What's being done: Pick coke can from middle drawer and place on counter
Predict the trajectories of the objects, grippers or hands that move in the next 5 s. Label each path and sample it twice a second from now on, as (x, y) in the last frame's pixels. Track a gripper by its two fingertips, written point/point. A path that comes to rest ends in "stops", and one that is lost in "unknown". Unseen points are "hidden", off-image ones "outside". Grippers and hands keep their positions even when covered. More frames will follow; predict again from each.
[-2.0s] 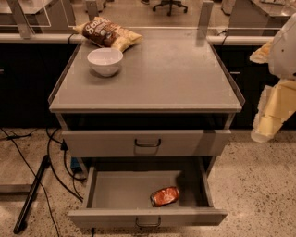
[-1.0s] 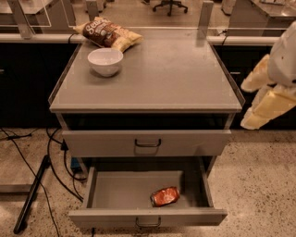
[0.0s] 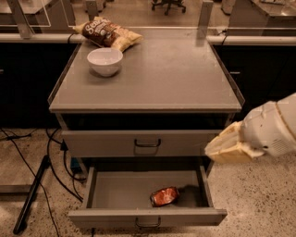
robot gripper with yellow fingers: (206, 149)/(208, 155) (198, 149)/(201, 155) (198, 151)/(201, 156) (196, 157)/(198, 162) (194, 162)/(197, 166) (191, 168)/(194, 173) (189, 175)/(191, 180) (186, 183)/(188, 188) (186, 184)/(188, 188) (185, 181)/(185, 193) (185, 172)/(182, 205)

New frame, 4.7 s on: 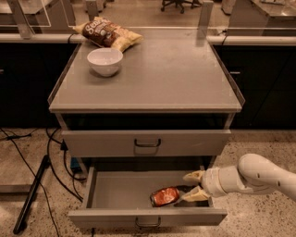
robot gripper with yellow fingers: (184, 178)/(182, 198) (185, 169)/(182, 208) (184, 166)/(181, 208) (181, 168)/(179, 202) (179, 175)/(178, 193) (179, 175)/(177, 198) (177, 178)/(176, 203) (175, 180)/(173, 206) (172, 181)/(170, 207) (167, 183)/(168, 207) (166, 184)/(166, 206)

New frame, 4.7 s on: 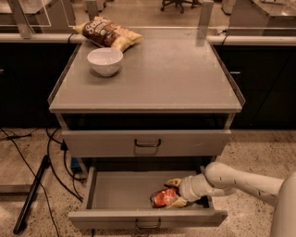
red coke can: (165, 198) (164, 197) (164, 197) (164, 194) (167, 184) (168, 181) (173, 170) (180, 156) (182, 152) (184, 140) (188, 120)
robot gripper with yellow fingers: (166, 183)/(167, 206) (166, 184)/(166, 205) (166, 185)/(165, 204) (167, 184)/(166, 201) (170, 173)/(169, 192) (170, 170)/(170, 188) (175, 159)/(175, 178) (183, 145)/(183, 164) (185, 140)/(186, 159) (188, 128)/(188, 148) (193, 106)/(193, 128)

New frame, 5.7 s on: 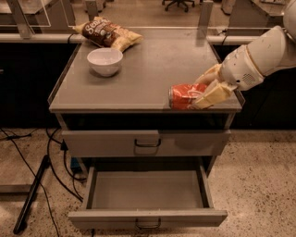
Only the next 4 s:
red coke can: (190, 97) (188, 96) (182, 90) (179, 83) (179, 81) (178, 83) (177, 86) stops
robot gripper with yellow fingers: (195, 82)/(194, 105) (193, 81)/(192, 103) (186, 77)/(185, 98) (185, 69)/(181, 90) (185, 69)/(180, 88) (184, 71)/(180, 90) (183, 74)/(179, 92) stops

